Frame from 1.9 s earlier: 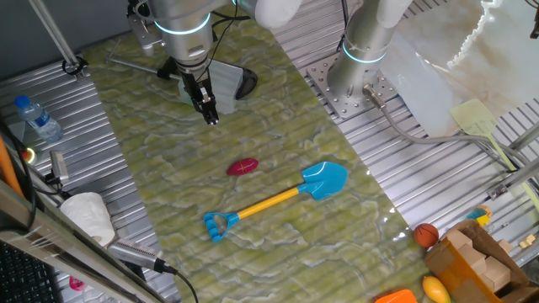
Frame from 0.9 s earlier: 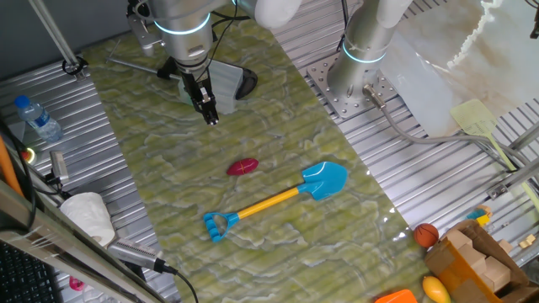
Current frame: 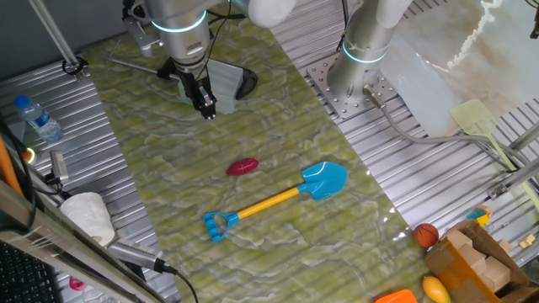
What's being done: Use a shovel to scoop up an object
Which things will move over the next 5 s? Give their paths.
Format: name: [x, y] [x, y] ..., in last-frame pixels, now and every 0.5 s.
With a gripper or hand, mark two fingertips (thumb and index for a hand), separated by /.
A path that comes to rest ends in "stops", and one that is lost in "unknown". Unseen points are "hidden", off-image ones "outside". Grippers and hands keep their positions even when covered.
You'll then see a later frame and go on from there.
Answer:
gripper: [209, 120]/[198, 104] [205, 114]/[203, 111] [204, 113]/[204, 113] [204, 113]/[204, 113] [204, 113]/[204, 113] [204, 113]/[204, 113] [205, 116]/[205, 116] [210, 127]/[210, 127] [220, 147]/[219, 146] [220, 159]/[216, 153] [220, 159]/[216, 153]

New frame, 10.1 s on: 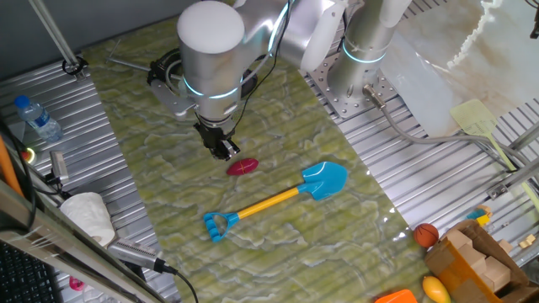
gripper: [218, 156]/[217, 156] [218, 156]/[218, 156] [218, 157]/[218, 157] [217, 160]/[217, 160] [218, 161]/[218, 161] [218, 162]/[218, 162] [217, 161]/[217, 161] [217, 161]/[217, 161] [218, 160]/[218, 160] [218, 161]/[218, 161] [218, 171]/[217, 169]

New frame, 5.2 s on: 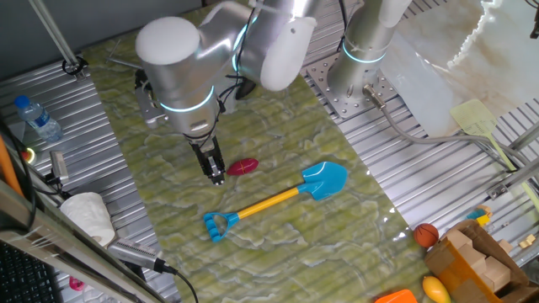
gripper: [218, 178]/[216, 173] [222, 190]/[216, 178] [221, 194]/[216, 182] [221, 191]/[217, 183] [222, 192]/[217, 182] [236, 207]/[231, 194] [250, 208]/[245, 195] [255, 208]/[251, 200] [263, 200]/[260, 193] [263, 201]/[260, 194] [265, 205]/[260, 195]

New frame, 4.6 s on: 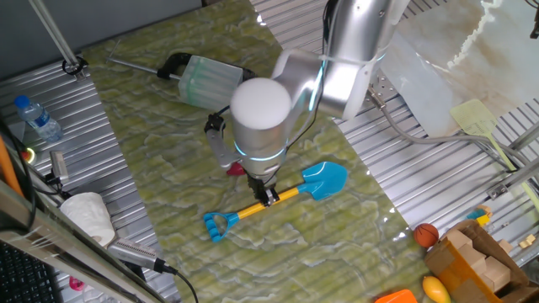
gripper: [263, 200]/[260, 194] [266, 207]/[260, 195] [264, 210]/[259, 197] [266, 206]/[262, 198] stops

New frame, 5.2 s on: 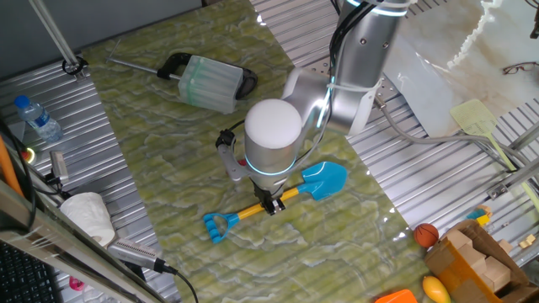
blue and yellow toy shovel: [279, 199] [278, 199] [278, 199] [275, 198] [270, 203] [266, 212] [261, 220] [258, 225] stops
brown-framed eyeglasses: [520, 67] [518, 65] [516, 65] [518, 67] [517, 67] [514, 66] [511, 65] [509, 64] stops
human hand: outside [530, 91]/[515, 68] [533, 91]/[522, 72] [526, 90]/[516, 71] [524, 88]/[514, 71] [523, 86]/[512, 71] [521, 84]/[510, 71] [520, 84]/[508, 71] stops
gripper: [268, 208]/[264, 202] [267, 207]/[265, 202] [268, 206]/[265, 202] [266, 206]/[263, 202] [264, 212]/[260, 209] [262, 222]/[257, 220] [260, 230]/[255, 229] stops

